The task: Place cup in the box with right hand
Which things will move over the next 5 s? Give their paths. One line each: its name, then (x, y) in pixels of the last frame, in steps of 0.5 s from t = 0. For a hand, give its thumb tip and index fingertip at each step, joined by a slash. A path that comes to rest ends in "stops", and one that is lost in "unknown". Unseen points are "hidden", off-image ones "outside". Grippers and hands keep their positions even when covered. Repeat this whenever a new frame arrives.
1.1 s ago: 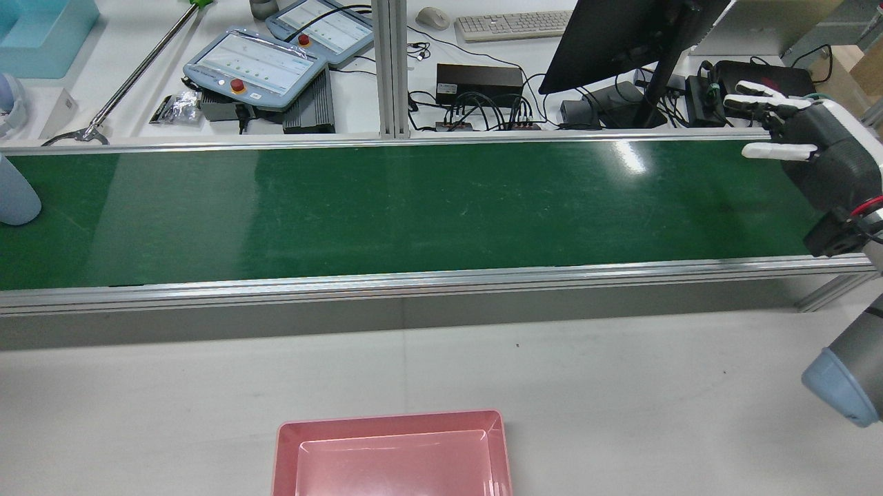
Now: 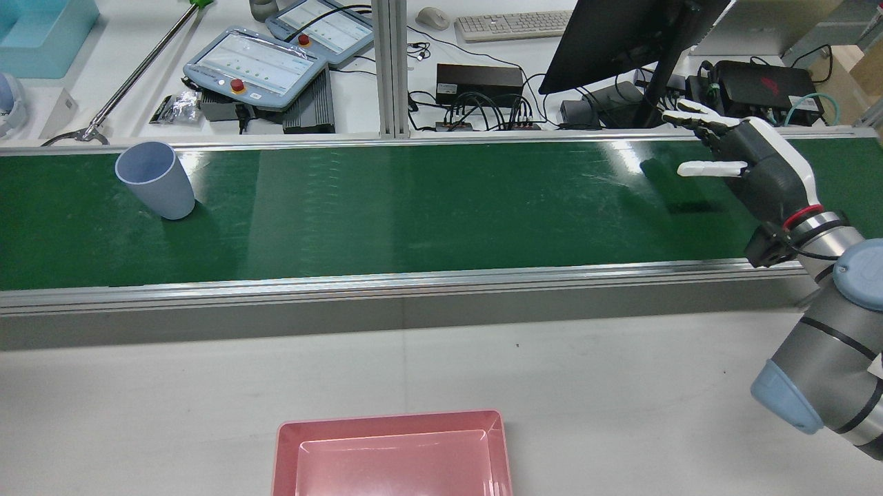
blue plastic cup: (156, 179) (241, 177) (279, 175) (373, 172) (435, 170) (514, 168) (585, 166) (646, 166) (672, 159) (677, 147) (627, 194)
five-fingered robot hand: (679, 169)/(664, 117) (659, 177)/(649, 123) (659, 186)/(644, 129) (650, 192)/(635, 134) (645, 191)/(632, 135) (641, 194)/(628, 140) (641, 197)/(626, 141) (642, 192)/(631, 140) (650, 178)/(639, 135) (652, 160)/(642, 124) (599, 216)/(587, 170)

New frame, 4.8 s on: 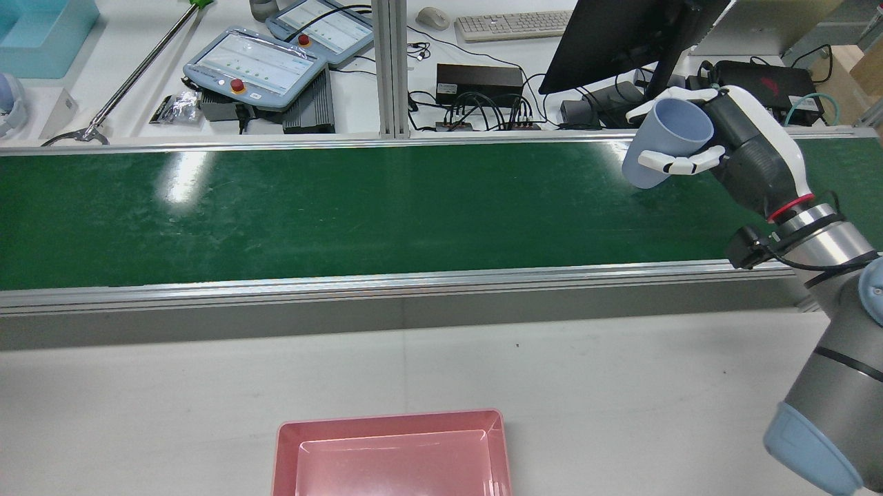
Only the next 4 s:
blue plastic cup: (666, 142) (576, 263) (485, 385) (450, 441) (436, 471) (424, 485) (413, 495) hidden hidden
five-fingered robot hand: (639, 158)/(628, 117) (547, 292)/(533, 241) (456, 425)/(438, 365) (434, 475)/(403, 399) (438, 494)/(393, 398) (488, 427)/(442, 329) (555, 347)/(509, 251) (756, 218)/(709, 160) (861, 150)/(813, 113)

